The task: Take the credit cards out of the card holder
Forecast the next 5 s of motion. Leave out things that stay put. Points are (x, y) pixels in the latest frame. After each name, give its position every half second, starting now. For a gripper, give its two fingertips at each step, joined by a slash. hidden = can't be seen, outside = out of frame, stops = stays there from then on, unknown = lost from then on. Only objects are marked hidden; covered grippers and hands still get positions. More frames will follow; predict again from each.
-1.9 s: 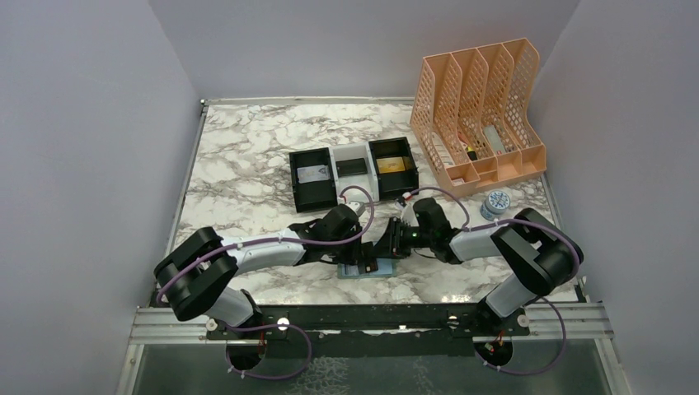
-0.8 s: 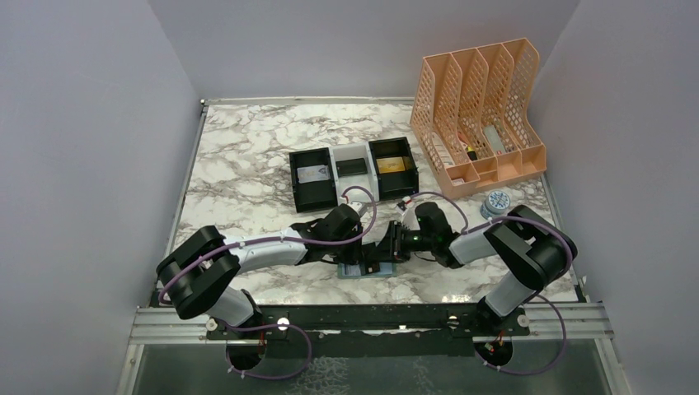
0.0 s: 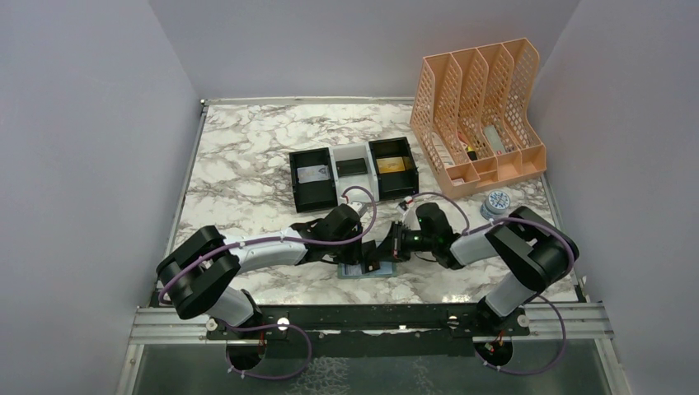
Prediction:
black credit card: (370, 256) (376, 250) (379, 243) (384, 228) (378, 199) (349, 166) hidden hidden hidden hidden hidden
robot's left gripper: (359, 259)/(362, 260) (357, 259)/(361, 260) (342, 244)/(359, 248) (298, 211)/(331, 215) (262, 209)/(296, 208) (257, 207)/(292, 206) stops
robot's right gripper: (370, 257)/(370, 257) (377, 250)/(378, 251) (381, 244)/(381, 244) (388, 231)/(388, 231) (384, 203)/(385, 202) (363, 167)/(364, 166) (355, 167)/(356, 166) (350, 161)/(350, 160) (351, 164)/(351, 162) (350, 172)/(352, 159) (349, 174)/(352, 153)

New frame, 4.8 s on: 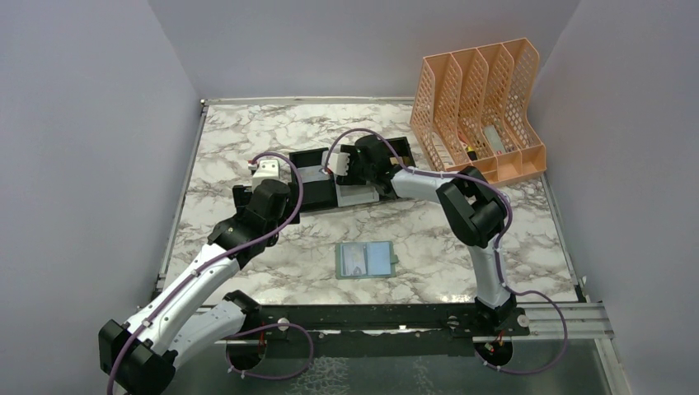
robot's left gripper: (254, 207)/(289, 205) (255, 207)/(290, 206) (256, 208)/(290, 207) (257, 208)/(292, 208) (255, 206)/(290, 205) (255, 206)/(290, 205) (254, 206)/(289, 205) (254, 206)/(289, 205) (255, 207)/(289, 206) (263, 208)/(297, 208) (307, 229)/(332, 226)
robot's right gripper: (349, 173)/(352, 154) (348, 174)/(352, 153) (350, 178)/(353, 157) (350, 173)/(357, 150) (369, 177)/(396, 167) (358, 241)/(373, 237) (352, 252)/(365, 249) (348, 254)/(361, 250) (352, 250)/(354, 250) stops

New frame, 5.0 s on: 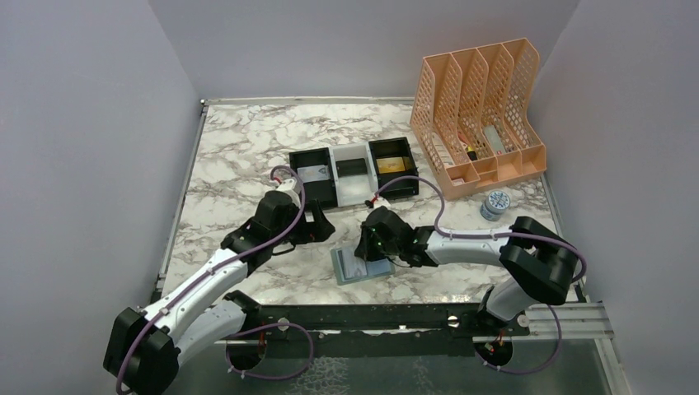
silver card with black stripe: (352, 263) (354, 263) (355, 263) (356, 263) (357, 262) (366, 262) (372, 261) stops
robot's left gripper: (309, 229)/(334, 227) (333, 246)/(350, 245) (344, 254)/(354, 254) (347, 257)/(356, 256) (353, 258)/(360, 257) (373, 257)/(384, 257) (363, 248)/(378, 249) (358, 256)/(371, 256) (368, 261)/(375, 260) stops
robot's right gripper: (356, 251)/(357, 251) (356, 252)/(357, 251) (357, 251)/(358, 251) (357, 251)/(358, 251) (359, 246)/(367, 246) (384, 231)/(395, 232) (384, 240)/(391, 241) (380, 253)/(385, 253) stops

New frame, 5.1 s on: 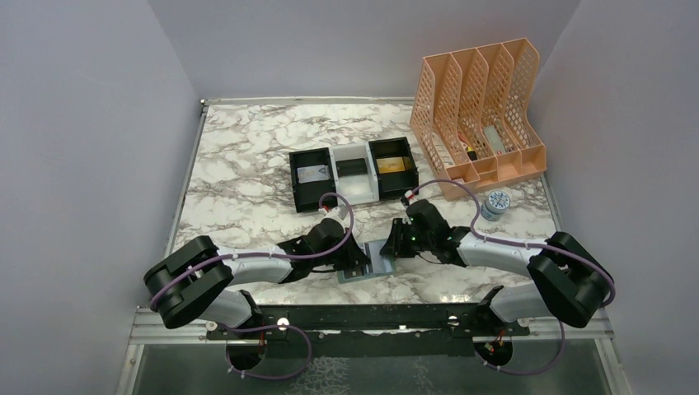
silver card with black stripe: (372, 259) (372, 259) (371, 259) (371, 259) (371, 259) (370, 259) (365, 259) (365, 259) (364, 258) (361, 253) (353, 237)
robot's left gripper: (368, 260)/(369, 260) (367, 262)/(369, 261) (369, 263)/(371, 262) (365, 261)/(366, 261) (361, 262)/(368, 260) (365, 261)/(366, 261) (359, 260)/(359, 260) (359, 260)/(359, 260) (363, 259)/(366, 258) (359, 253)/(359, 253) (347, 234)/(347, 234)
robot's right gripper: (382, 251)/(386, 251) (375, 251)/(379, 251) (378, 254)/(382, 255) (378, 253)/(382, 254) (378, 253)/(382, 254) (378, 253)/(382, 254) (378, 253)/(382, 253) (372, 253)/(377, 253) (371, 257)/(375, 257) (372, 249)/(380, 249) (384, 227)/(396, 228)

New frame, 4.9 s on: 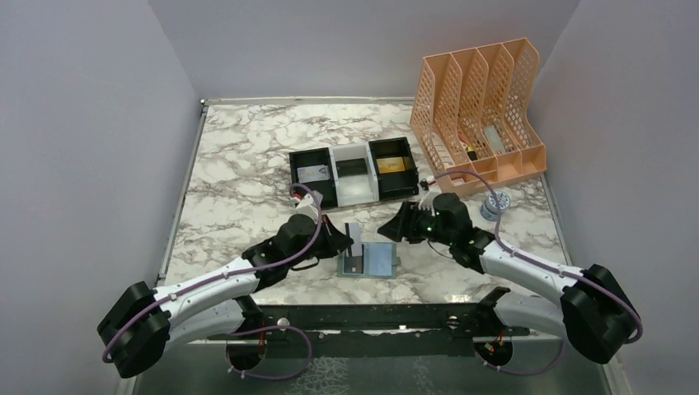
silver card with black stripe: (353, 239) (353, 232) (355, 228) (356, 230) (357, 230) (357, 218) (357, 203) (332, 177) hidden hidden hidden
robot's left gripper: (352, 239)/(352, 239) (346, 229)/(347, 229) (354, 229)/(354, 229) (353, 231)/(353, 231) (354, 231)/(354, 231) (349, 233)/(356, 234) (309, 204)/(336, 202) (241, 199)/(273, 189) (225, 202)/(259, 189) stops
robot's right gripper: (379, 229)/(391, 230) (383, 228)/(391, 226) (368, 232)/(370, 230) (361, 230)/(361, 230) (357, 231)/(357, 231) (357, 230)/(357, 230) (360, 210)/(361, 210) (332, 180)/(333, 180) (310, 165)/(310, 164) (313, 166)/(313, 165) (314, 172)/(315, 170)

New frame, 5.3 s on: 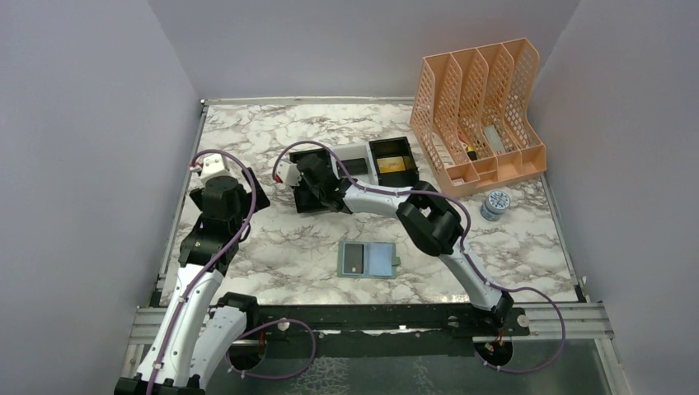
robot's left gripper: (225, 201)/(258, 188) (226, 201)/(259, 189) (227, 201)/(260, 189) (236, 201)/(268, 191) (284, 206)/(309, 203) (323, 235)/(345, 238) (331, 246)/(349, 248) (341, 253)/(352, 254) (347, 260)/(350, 261) stops
robot's right gripper: (312, 177)/(314, 168) (311, 179)/(313, 169) (308, 175)/(313, 165) (345, 186)/(359, 179) (371, 238)/(384, 236) (363, 243)/(374, 242) (360, 257)/(366, 258) (362, 259)/(366, 260) (363, 258)/(367, 258) stops

